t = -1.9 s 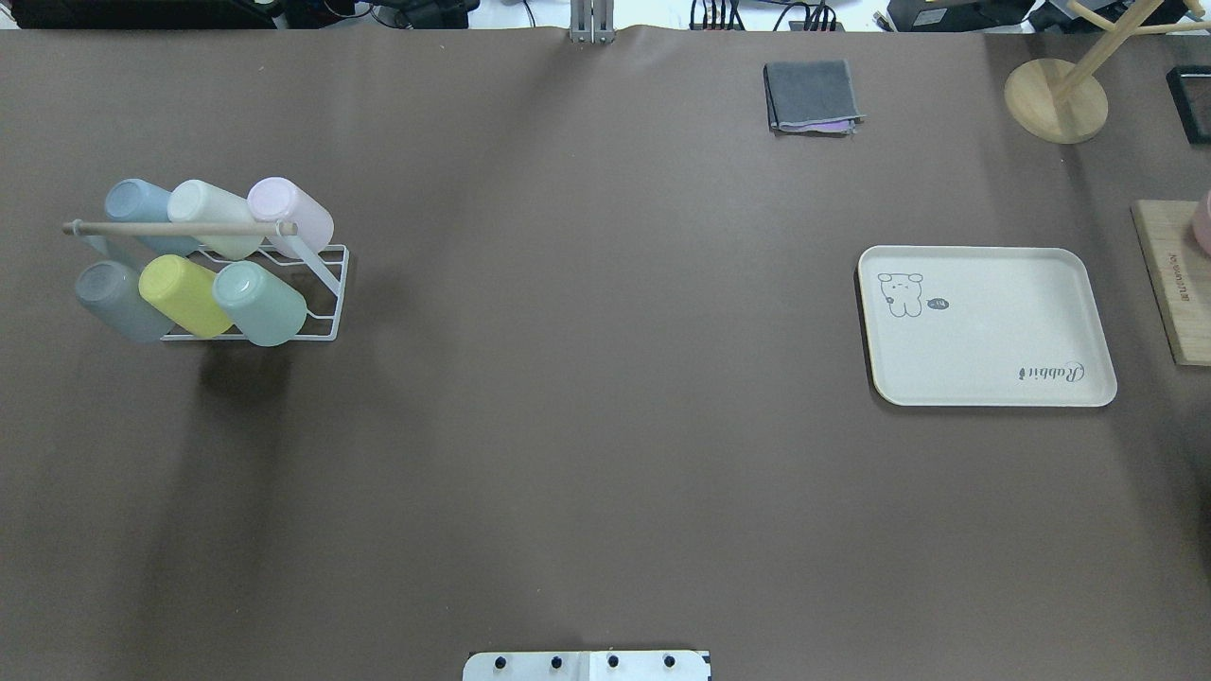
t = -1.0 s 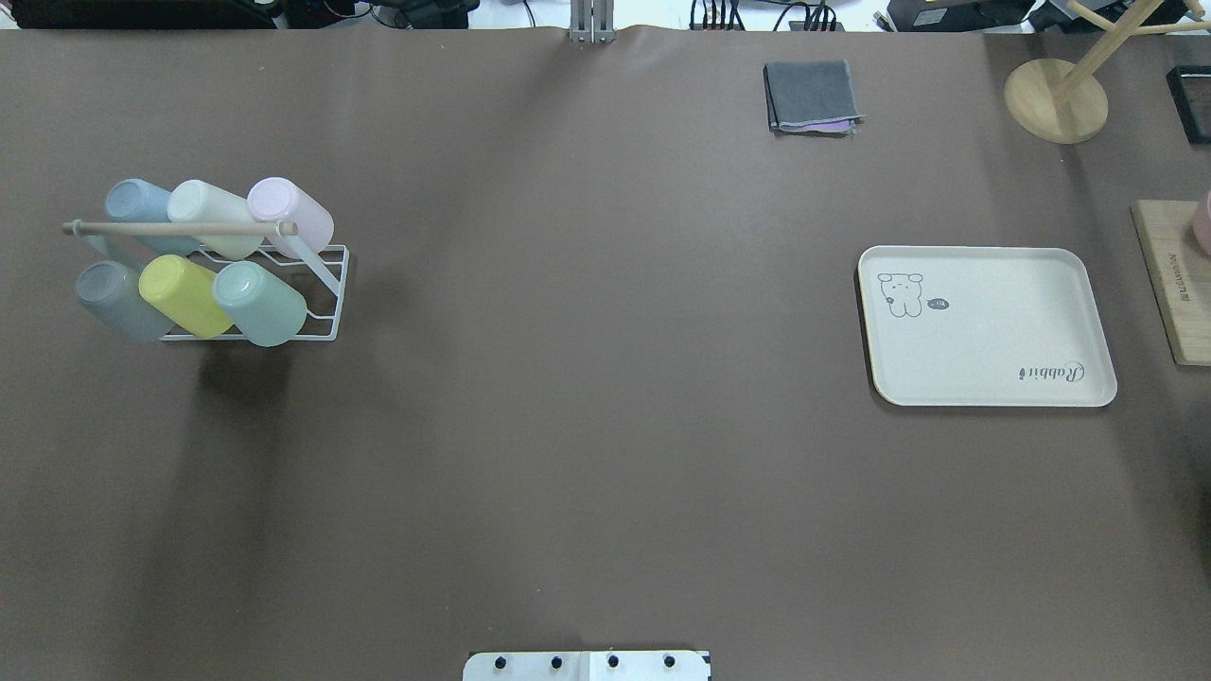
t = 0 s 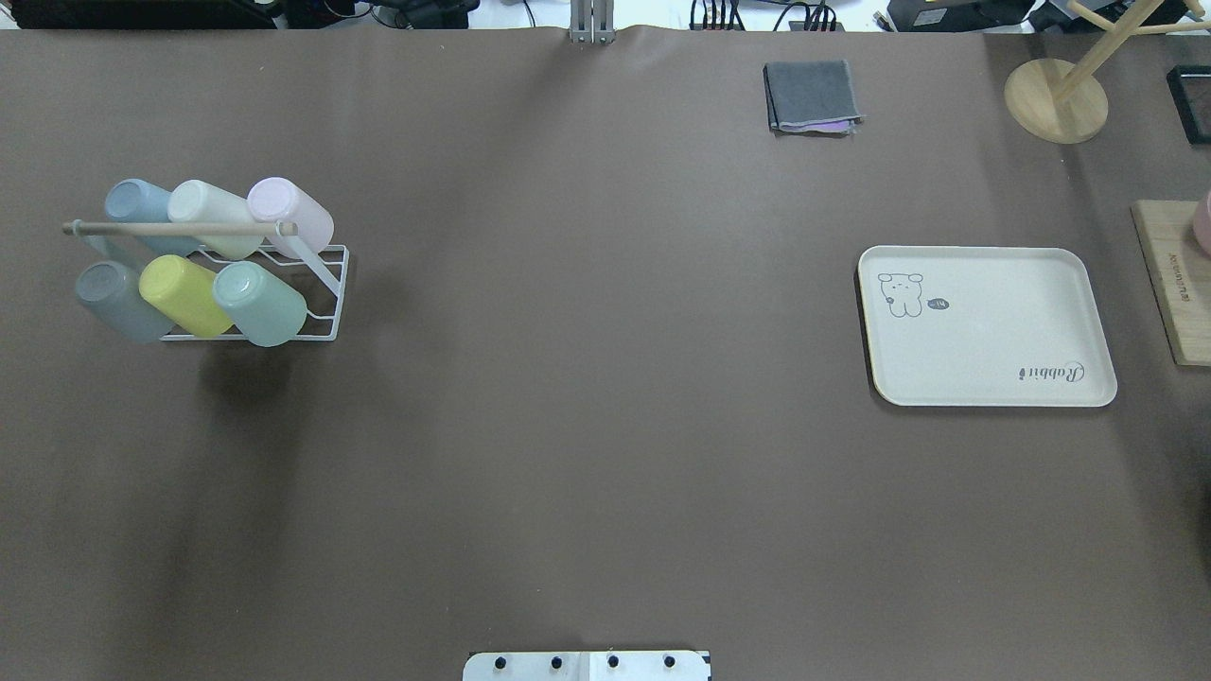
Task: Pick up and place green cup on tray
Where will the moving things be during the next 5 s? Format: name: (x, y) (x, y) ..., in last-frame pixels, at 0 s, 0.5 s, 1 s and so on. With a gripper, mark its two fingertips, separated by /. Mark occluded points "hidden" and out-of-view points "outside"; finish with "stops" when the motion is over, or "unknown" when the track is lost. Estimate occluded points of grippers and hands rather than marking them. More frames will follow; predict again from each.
robot's left gripper: outside outside outside (16, 231)/(76, 291) (65, 160)/(93, 245) (133, 193)/(132, 280) (187, 240)/(163, 326) (207, 254)/(172, 339) (216, 270)/(175, 353) (255, 274)/(209, 352) (259, 283)/(208, 356)
robot's right gripper: outside outside outside (1206, 258)/outside (1140, 298)/(1205, 298) (1116, 327)/(1178, 323) (1100, 326)/(1156, 321) (1090, 329)/(1143, 325) (1083, 331)/(1129, 328) (1081, 331)/(1119, 329) (1088, 332)/(1107, 331)

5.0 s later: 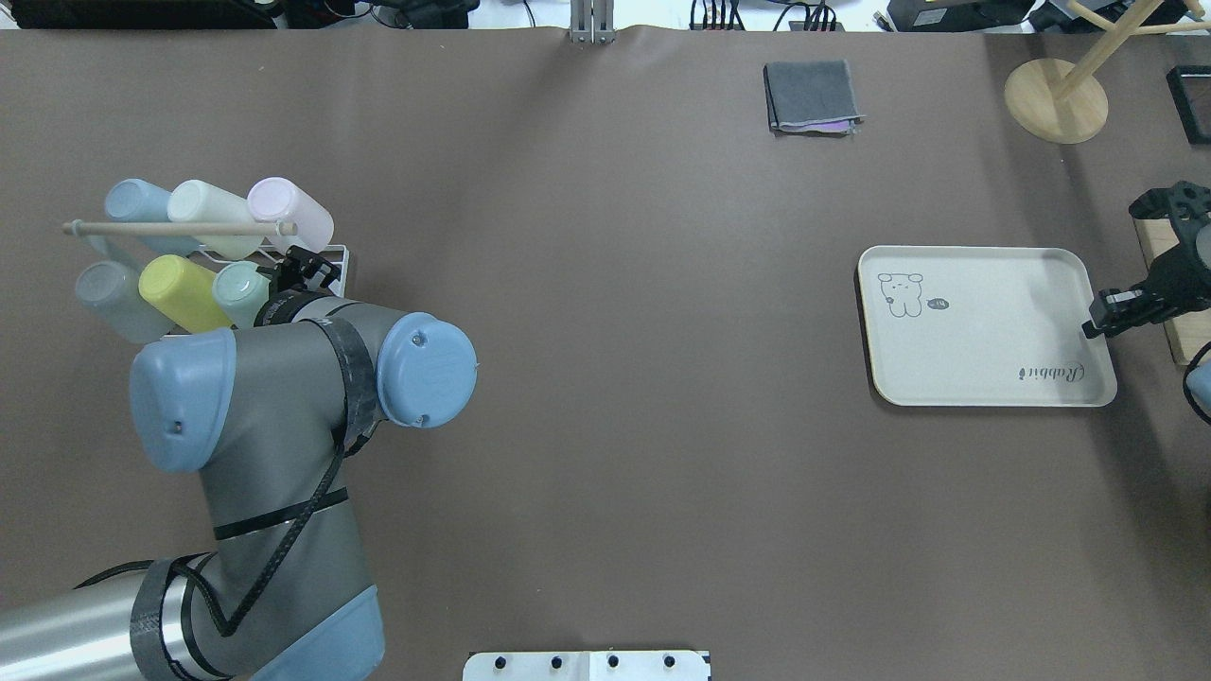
green cup: (259, 303) (259, 303) (259, 303) (259, 303) (259, 302) (257, 302) (255, 301) (251, 301) (231, 284) (206, 266) (214, 264)
white rabbit-print tray: (986, 325) (986, 328) (985, 341) (978, 328) (928, 309) (812, 274) (696, 239) (632, 253) (600, 268) (587, 287) (590, 303)
robot's left gripper: (259, 282)/(209, 355) (271, 295)/(215, 362) (268, 289)/(216, 355) (273, 282)/(220, 345) (276, 275)/(221, 335) (268, 267)/(213, 327) (253, 260)/(201, 319) (242, 265)/(204, 309) (229, 246)/(190, 293) (186, 218)/(143, 272) (196, 225)/(184, 291)
robot's right gripper: (1088, 332)/(1107, 331) (1089, 332)/(1106, 331) (1095, 333)/(1100, 332) (1093, 318)/(1096, 318) (1080, 242)/(1083, 242) (988, 199)/(991, 199) (826, 230)/(829, 230) (756, 258)/(760, 259) (723, 268)/(726, 269) (703, 292)/(706, 293) (709, 301)/(712, 301)

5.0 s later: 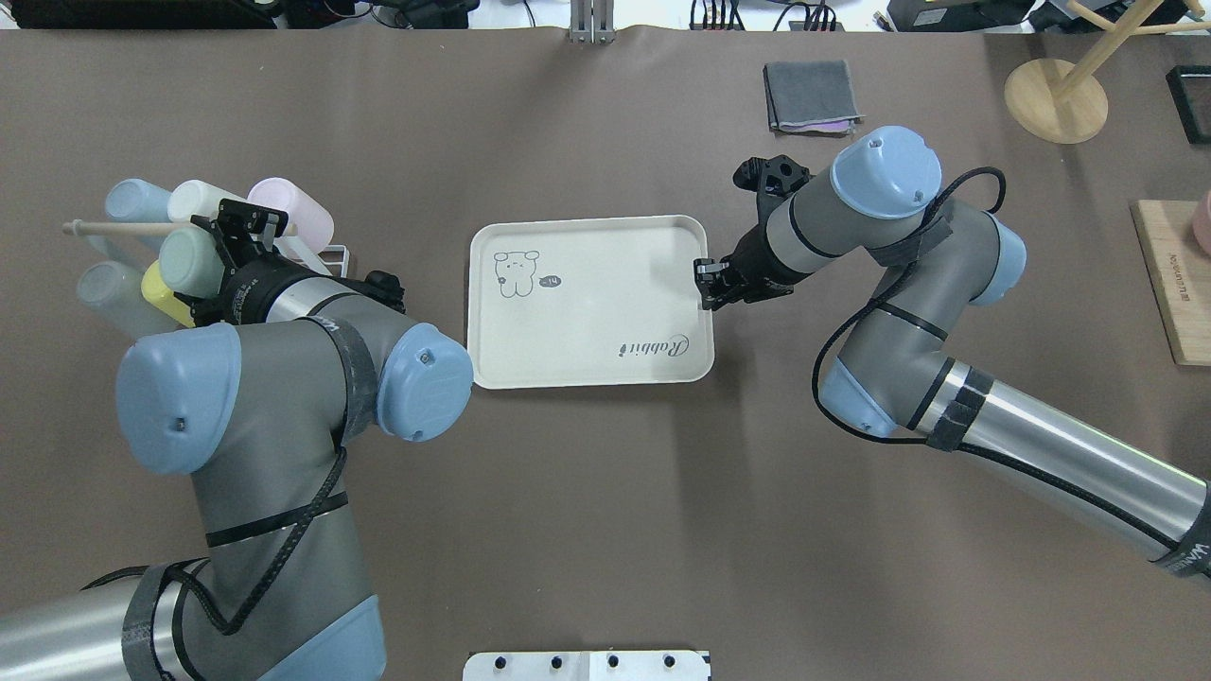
green cup: (202, 263) (340, 270) (443, 255) (539, 240) (577, 235) (588, 236) (585, 228) (575, 226) (579, 233) (587, 247) (588, 262)
robot's left gripper: (194, 222)/(177, 287) (277, 276)/(314, 329) (417, 273)/(471, 299) (522, 243)/(576, 258) (550, 241)/(602, 251) (565, 240)/(614, 249) (559, 224)/(607, 232) (549, 226)/(597, 233) (554, 236)/(601, 241) (566, 249)/(613, 254) (567, 261)/(621, 267)
robot's right gripper: (708, 300)/(711, 301) (710, 303)/(713, 303) (723, 248)/(764, 256) (809, 170)/(868, 190) (923, 170)/(986, 179) (1020, 195)/(1104, 175) (1138, 233)/outside outside outside outside outside

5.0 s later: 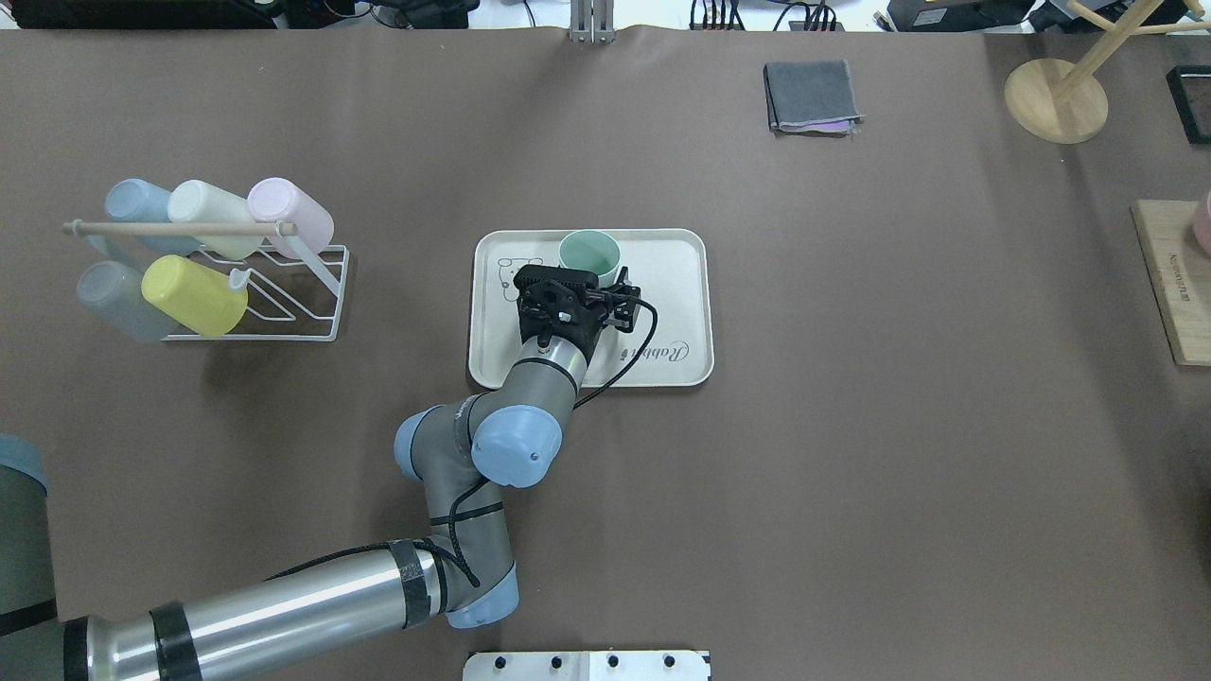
green cup: (588, 261) (583, 275) (579, 280) stops
robot's left gripper: (567, 260)/(620, 266) (556, 266)/(618, 275) (553, 271)/(619, 290) (564, 263)/(628, 292) (520, 228)/(580, 263) (479, 149)/(542, 186) (303, 72)/(373, 100) outside/(79, 74) outside outside outside

